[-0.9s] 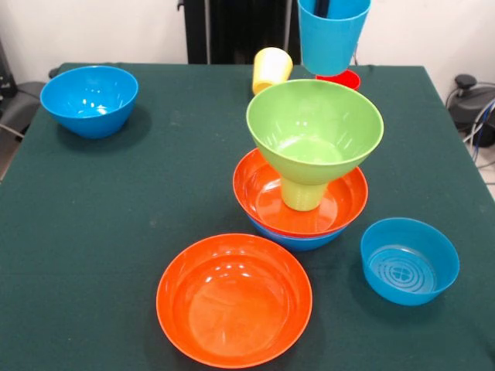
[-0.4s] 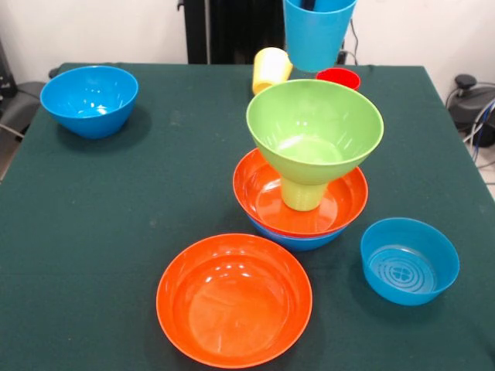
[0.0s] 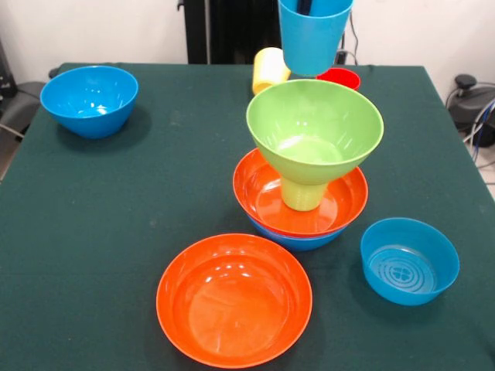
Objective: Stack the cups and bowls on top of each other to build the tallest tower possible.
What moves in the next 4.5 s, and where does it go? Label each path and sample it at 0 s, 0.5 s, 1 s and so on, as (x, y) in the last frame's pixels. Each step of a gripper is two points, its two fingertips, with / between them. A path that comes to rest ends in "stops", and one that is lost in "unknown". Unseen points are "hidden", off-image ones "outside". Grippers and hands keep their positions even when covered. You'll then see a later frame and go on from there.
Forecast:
blue plastic cup: (313, 30) (315, 40) (320, 48) (318, 61) (310, 74) (304, 85) (289, 92) (284, 94) (300, 97) (317, 106)
red and black robot gripper: (303, 14)/(301, 9) (305, 28)/(302, 23) (309, 38)/(306, 32) (306, 50)/(303, 44) (299, 64)/(296, 57) (293, 74)/(291, 67) (279, 81)/(277, 74) (275, 83)/(273, 76) (289, 87)/(286, 79) (303, 96)/(300, 88)

